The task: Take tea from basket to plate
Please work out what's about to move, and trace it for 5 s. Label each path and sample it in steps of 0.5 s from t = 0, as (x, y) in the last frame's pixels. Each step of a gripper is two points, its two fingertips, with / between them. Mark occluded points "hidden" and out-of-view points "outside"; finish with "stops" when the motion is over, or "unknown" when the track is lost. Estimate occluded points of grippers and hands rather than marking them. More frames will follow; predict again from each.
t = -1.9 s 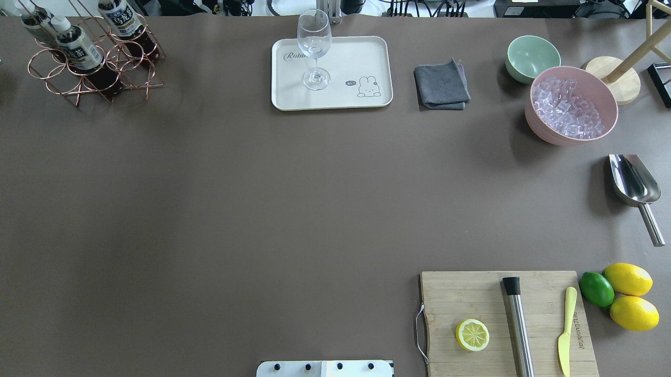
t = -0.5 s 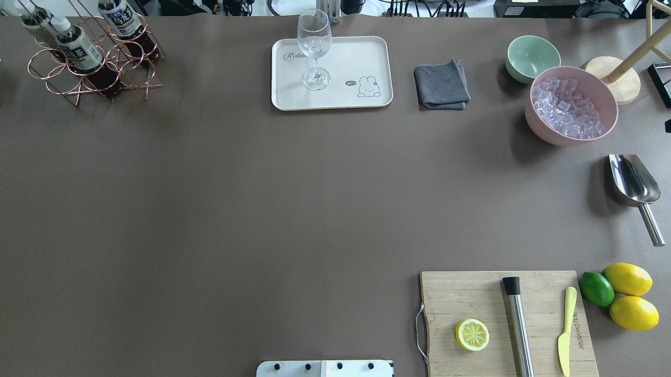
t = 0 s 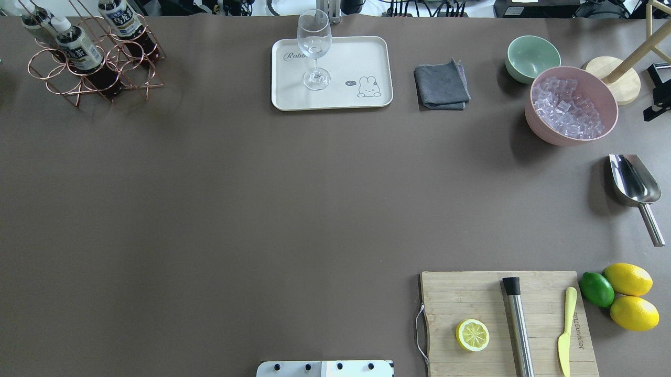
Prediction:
copper wire basket: (94, 61) (94, 61) (94, 61) (94, 61) (94, 61) (93, 60) (88, 52) (88, 51) (125, 80) (200, 136) (275, 193)
tea bottle with white cap: (129, 27) (129, 27) (129, 27) (129, 27) (129, 27) (129, 26) (129, 21) (132, 20) (169, 48) (242, 103) (314, 158)
tea bottle with white cap: (88, 59) (88, 59) (88, 59) (88, 59) (88, 59) (87, 57) (81, 50) (81, 49) (120, 81) (197, 143) (274, 206)
tea bottle with white cap: (49, 36) (49, 36) (49, 36) (49, 36) (49, 36) (48, 34) (39, 26) (36, 24) (73, 52) (149, 110) (224, 168)
robot's left gripper: outside outside outside outside outside outside outside outside outside (146, 68)/(146, 81) (264, 143)/(265, 156)
robot's right gripper: (635, 118)/outside (610, 118)/(657, 126) (592, 116)/(640, 126) (591, 118)/(638, 128) (595, 116)/(643, 126) (596, 117)/(644, 128) (598, 118)/(646, 129) (598, 119)/(646, 129) (600, 121)/(648, 132) stops

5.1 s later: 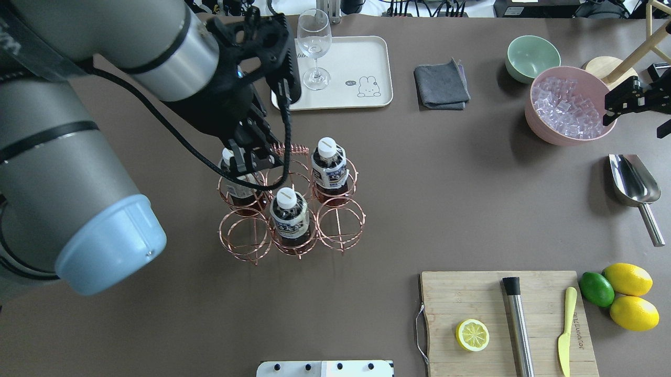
copper wire basket: (291, 205) (322, 222) (352, 239) stops
tea bottle with white cap: (330, 171) (359, 186) (388, 201) (393, 205) stops
tea bottle with white cap: (291, 220) (322, 237) (353, 254) (356, 259) (355, 261) (355, 260) stops
tea bottle with white cap: (241, 181) (270, 200) (299, 219) stops
robot's left gripper: (285, 158)/(287, 171) (329, 184)/(331, 197) (343, 189)/(346, 203) (343, 189)/(345, 203) (343, 189)/(345, 202) (341, 188)/(344, 201) (340, 187)/(342, 200) (340, 186)/(342, 199) (339, 184)/(341, 198) stops
robot's right gripper: (604, 124)/(652, 135) (631, 123)/outside (588, 140)/(637, 147) (515, 133)/(562, 150) (447, 154)/(491, 173) (404, 147)/(447, 174) (369, 169)/(413, 194) (361, 173)/(402, 195) (366, 176)/(400, 194) (368, 183)/(390, 195) (381, 175)/(399, 185)

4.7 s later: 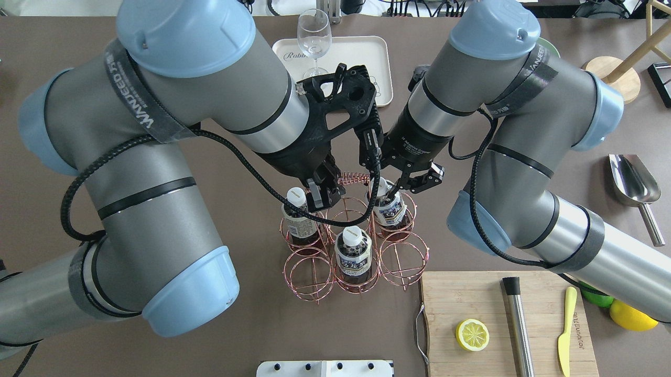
copper wire basket: (354, 239) (354, 239) (353, 236) (351, 213) (343, 193) (317, 187) (209, 129) (129, 102) (80, 87) (72, 78) (72, 70)
tea bottle with white cap: (391, 209) (396, 200) (399, 185) (393, 127) (387, 75) (382, 47) (374, 48) (367, 50) stops
tea bottle with white cap: (353, 256) (353, 256) (352, 253) (350, 229) (341, 210) (314, 203) (205, 145) (115, 114) (57, 95) (50, 83) (53, 73)
tea bottle with white cap: (301, 218) (300, 218) (300, 215) (297, 194) (287, 178) (257, 179) (148, 119) (72, 80) (28, 56) (24, 46) (29, 38)
robot's left gripper: (337, 181)/(340, 194) (337, 181)/(339, 194) (337, 180)/(339, 194) (329, 163)/(331, 177) (302, 139)/(304, 153) (232, 83)/(235, 96) (118, 37)/(120, 49) outside outside outside outside
robot's right gripper: (371, 181)/(391, 192) (388, 166)/(406, 177) (413, 122)/(432, 136) (395, 64)/(414, 78) (373, 10)/(391, 21) (373, 11)/(389, 20) (366, 15)/(381, 23) (354, 19)/(369, 26) (352, 22)/(367, 28) (349, 22)/(374, 31) (387, 23)/(428, 30)

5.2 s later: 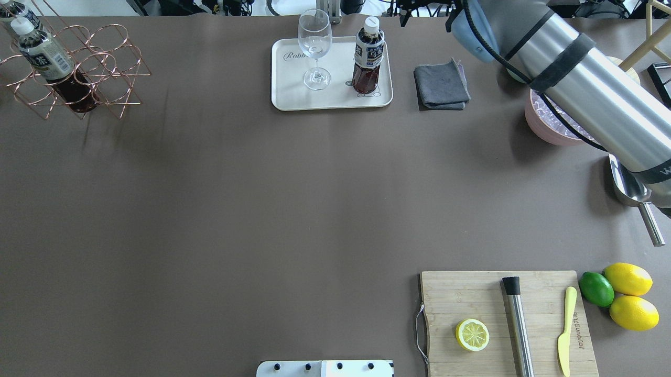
copper wire basket: (73, 65) (88, 67) (94, 62) (97, 60) stops
tea bottle with white cap: (57, 66) (76, 71) (83, 65) (86, 63) (87, 66) stops
tea bottle with white cap: (35, 34) (49, 38) (55, 36) stops
robot's right gripper: (440, 32)/(481, 33) (612, 103)/(651, 96) outside outside outside outside outside outside outside outside outside

